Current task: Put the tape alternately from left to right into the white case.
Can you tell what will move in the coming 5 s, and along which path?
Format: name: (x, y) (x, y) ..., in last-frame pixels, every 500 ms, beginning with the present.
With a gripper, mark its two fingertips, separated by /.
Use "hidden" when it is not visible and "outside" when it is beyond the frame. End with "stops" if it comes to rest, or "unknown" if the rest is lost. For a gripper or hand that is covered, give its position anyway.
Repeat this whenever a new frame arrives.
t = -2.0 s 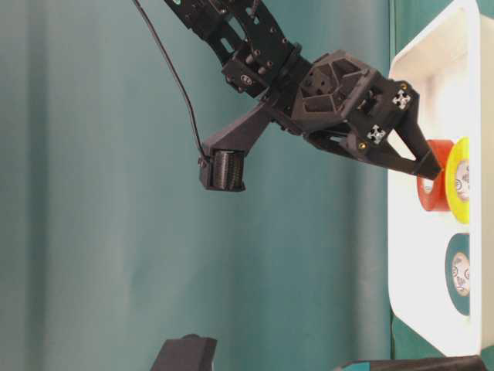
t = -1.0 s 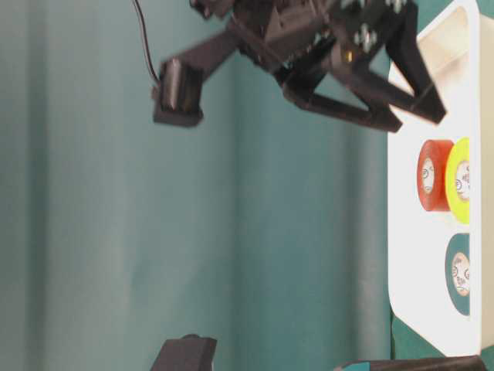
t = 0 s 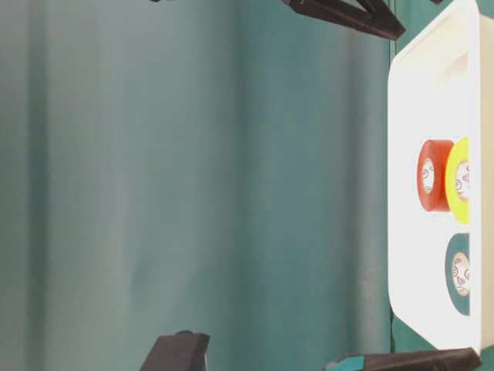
left gripper: (481, 360)/(492, 369) (479, 297)/(492, 332) (491, 207)/(492, 216) (492, 136)/(492, 125) (492, 102)/(492, 93) (492, 77)/(492, 64) (492, 61)/(492, 47) (492, 63)/(492, 56) (488, 84)/(488, 78) (460, 95)/(460, 88) (431, 106)/(432, 99)
right gripper: (443, 0)/(405, 32) (443, 0)/(406, 32) (448, 0)/(411, 27) (450, 0)/(413, 25) (454, 0)/(416, 22) (458, 0)/(419, 19) stops

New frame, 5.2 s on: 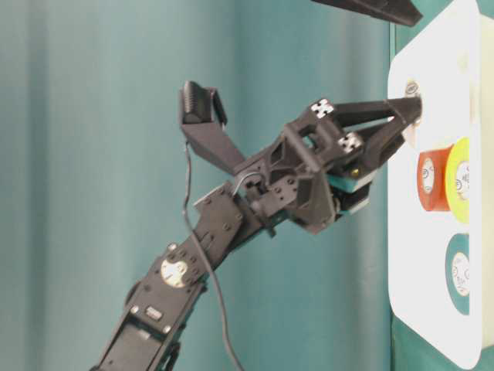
white tape roll: (429, 99) (430, 80) (422, 83) (441, 87) (462, 91) stops
left gripper: (421, 110)/(421, 103) (423, 91)/(425, 85) (416, 94)/(418, 88) (419, 92)/(424, 85) (420, 96)/(428, 90) (418, 124)/(426, 120) (423, 173)/(436, 172) (409, 229)/(437, 233) (397, 262)/(431, 270) (396, 269)/(431, 279) (400, 272)/(435, 283)
right gripper: (461, 0)/(422, 17) (461, 0)/(422, 17) (461, 0)/(422, 17) (461, 0)/(422, 17) (461, 0)/(422, 17) (461, 0)/(422, 17) (461, 0)/(422, 17) (461, 0)/(422, 17) (460, 0)/(421, 19) (474, 42)/(443, 70) (492, 131)/(478, 167)

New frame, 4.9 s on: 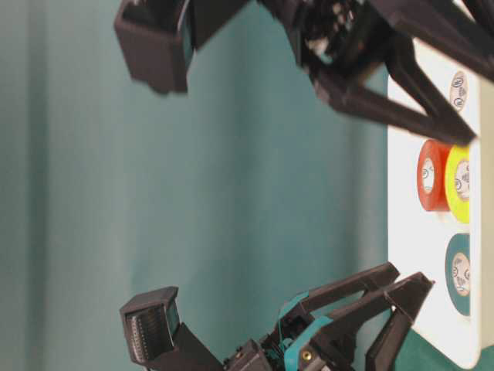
left gripper: (399, 271)/(434, 282) (405, 276)/(442, 288) (411, 282)/(446, 292) (414, 286)/(450, 297) (418, 290)/(455, 302) (423, 294)/(461, 307) (426, 297)/(465, 311) (427, 298)/(465, 312) stops
right gripper: (492, 100)/(475, 139) (492, 278)/(492, 300) outside outside outside outside outside outside outside outside outside

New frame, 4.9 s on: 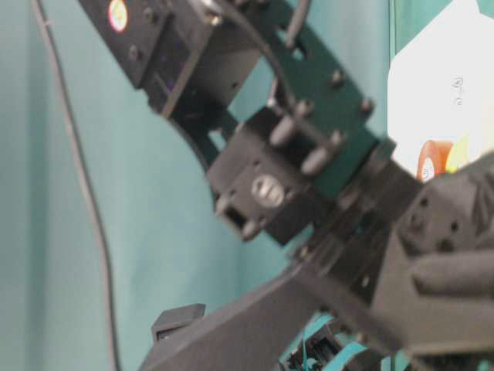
blue tape roll: hidden hidden hidden hidden (462, 126) (424, 117) (414, 103) (412, 101) (426, 98) (431, 97) (431, 97)
left gripper: (428, 299)/(468, 313) (431, 301)/(471, 316) (433, 305)/(474, 318) (434, 305)/(474, 318) (435, 305)/(475, 319) (438, 306)/(479, 321) stops
right gripper: outside (492, 317)/(492, 313) (492, 182)/(492, 185) (487, 144)/(485, 145) (453, 126)/(450, 128) (413, 113)/(414, 116) (404, 99)/(406, 102) (403, 97)/(404, 100) (410, 97)/(402, 99) (414, 94)/(397, 95) (417, 88)/(391, 88)

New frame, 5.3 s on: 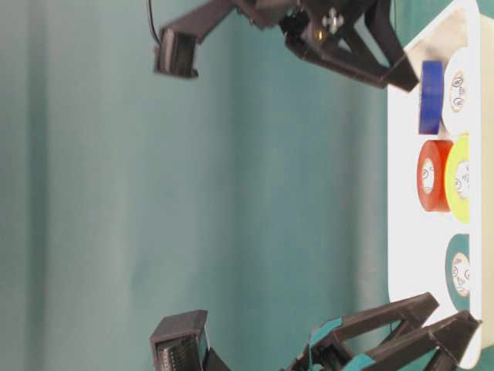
black tape roll: hidden hidden hidden hidden hidden hidden hidden hidden (441, 291) (409, 283) (405, 279)
left gripper: (439, 305)/(481, 322) (439, 300)/(481, 317) (472, 290)/(492, 307) (484, 284)/(492, 302) (492, 280)/(492, 296) (492, 285)/(492, 292) (489, 294)/(488, 299) (464, 294)/(462, 293) (432, 290)/(430, 285) (405, 284)/(402, 280) (401, 282)/(399, 278)
right gripper: (418, 84)/(387, 83) (435, 50)/(403, 62) (443, 36)/(411, 52) (443, 35)/(411, 51) (444, 34)/(412, 51) (446, 32)/(413, 49) (446, 32)/(413, 49) (447, 32)/(414, 48) stops

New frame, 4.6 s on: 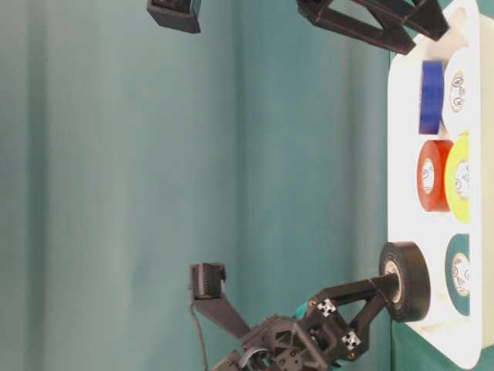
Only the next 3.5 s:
black tape roll: (404, 281) (405, 278) (420, 276) (434, 274) stops
left gripper: (401, 284)/(398, 280) (401, 281)/(399, 277) (401, 274)/(404, 272) (401, 267)/(408, 266) (398, 270)/(426, 271) (424, 283)/(466, 296) (428, 292)/(473, 309) (426, 296)/(472, 314)

